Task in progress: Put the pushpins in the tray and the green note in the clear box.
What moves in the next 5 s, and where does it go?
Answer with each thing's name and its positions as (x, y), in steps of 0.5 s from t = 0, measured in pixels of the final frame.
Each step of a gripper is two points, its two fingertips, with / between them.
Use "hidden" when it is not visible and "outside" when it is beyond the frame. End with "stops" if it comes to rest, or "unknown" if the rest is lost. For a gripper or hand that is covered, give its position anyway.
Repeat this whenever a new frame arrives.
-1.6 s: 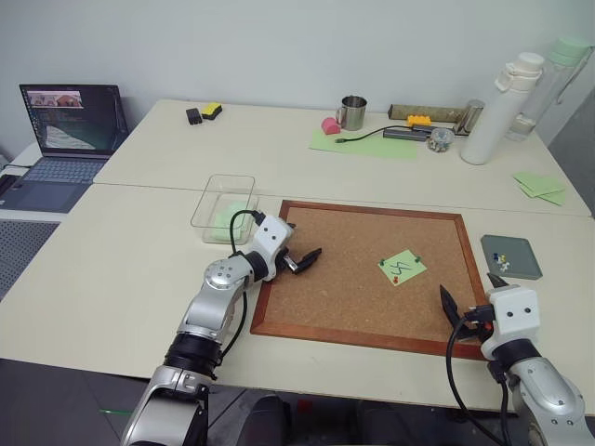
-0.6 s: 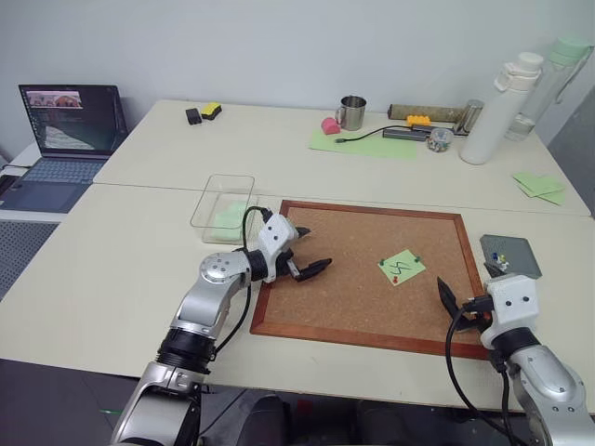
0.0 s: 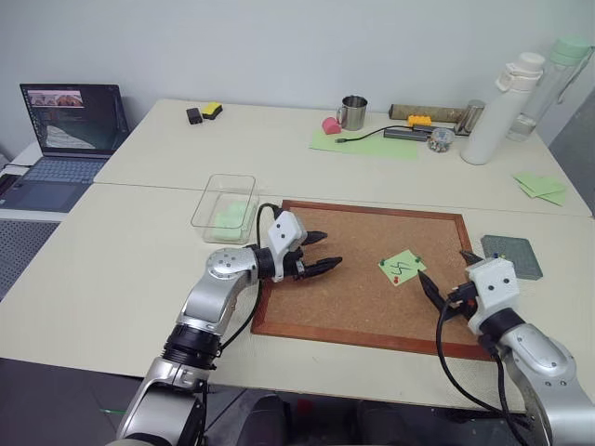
green pushpin: (417, 259) (417, 259) (417, 259) (417, 259) (417, 259) (420, 256) (424, 246) hidden hidden hidden hidden
left gripper: (327, 235)/(342, 258) (335, 252)/(343, 263) (342, 265)/(344, 268) stops
right gripper: (417, 269)/(459, 251) (408, 267)/(447, 250) (401, 265)/(438, 249) (406, 262)/(430, 252) (411, 259)/(423, 254) (416, 255)/(421, 253) (420, 245)/(425, 243) (502, 233)/(506, 230) (506, 244)/(510, 242) (509, 245)/(515, 242) (503, 253)/(510, 249)

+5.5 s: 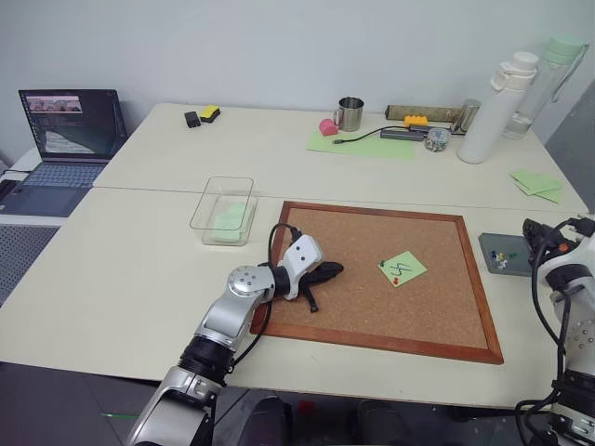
red pushpin: (395, 280) (395, 280) (395, 280) hidden hidden hidden hidden hidden (512, 250) stops
right gripper: (522, 226)/(527, 218) (427, 251)/(442, 245) (385, 281)/(394, 272) (396, 274)/(400, 271) (445, 262)/(449, 258) (493, 249)/(498, 246) (506, 245)/(513, 242) (506, 238)/(516, 236) (386, 257)/(403, 248) (366, 257)/(382, 249) (364, 260)/(380, 251)

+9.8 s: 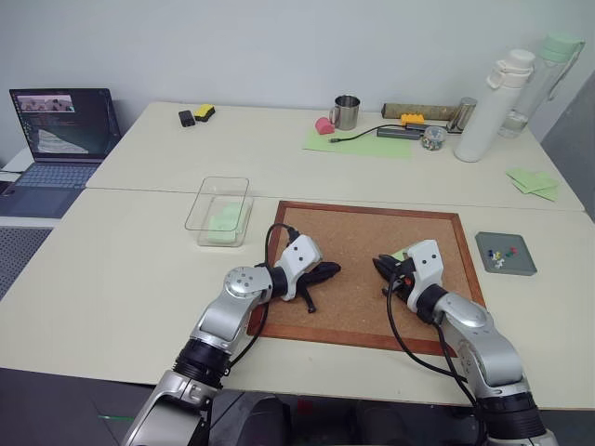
green pushpin: (379, 262) (379, 262) (379, 262) hidden hidden hidden hidden hidden hidden (359, 272) (353, 269)
green note with scribble: (400, 266) (400, 266) (400, 266) (400, 266) (400, 266) (402, 263) (408, 258) (415, 252) (398, 251) (377, 250) (372, 247)
left gripper: (339, 266)/(341, 269) (339, 266)/(341, 269) (339, 266)/(341, 269) (339, 266)/(341, 269) (339, 266)/(341, 269) (340, 263)/(342, 267) (342, 258)/(346, 263) (343, 252)/(350, 258) (352, 241)/(368, 249) (361, 240)/(384, 249) (372, 242)/(382, 246)
right gripper: (373, 259)/(378, 255) (373, 259)/(378, 256) (373, 259)/(378, 256) (373, 260)/(379, 257) (374, 262)/(379, 258) (377, 262)/(380, 258) (382, 260)/(385, 256) (387, 259)/(390, 255) (371, 268)/(374, 264) (353, 275)/(355, 270) (348, 271)/(350, 268)

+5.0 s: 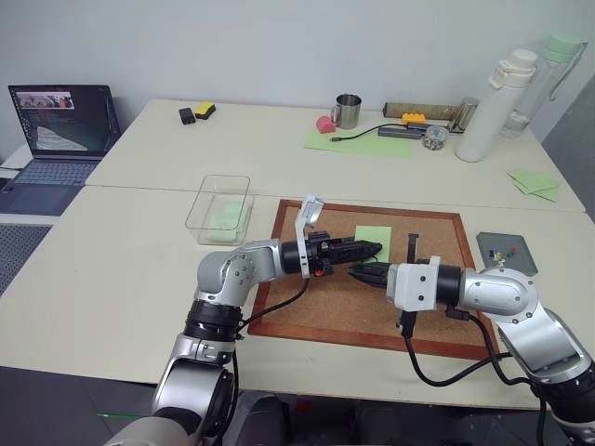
green pushpin: (353, 269) (354, 269) (363, 256) hidden (517, 255) hidden hidden hidden hidden hidden hidden
green note with scribble: (372, 247) (376, 247) (363, 247) (377, 234) (403, 252) (400, 251) (350, 211) (208, 184) (216, 197) (223, 210) (230, 218)
left gripper: (372, 242)/(382, 246) (378, 244)/(382, 247) (366, 242)/(370, 243) (383, 230)/(387, 232) (409, 250)/(412, 253) (404, 249)/(407, 252) (353, 207)/(356, 210) (209, 179)/(213, 181) (210, 175)/(226, 180) (211, 171)/(239, 180) (220, 169)/(256, 183)
right gripper: (348, 271)/(350, 268) (349, 270)/(351, 267) (357, 257)/(363, 252) (495, 212)/(500, 207) (521, 257)/(527, 247) (509, 245)/(514, 240) (469, 216)/(496, 211) (382, 211)/(403, 191) (383, 216)/(405, 197) (384, 221)/(406, 203) (386, 227)/(409, 208)

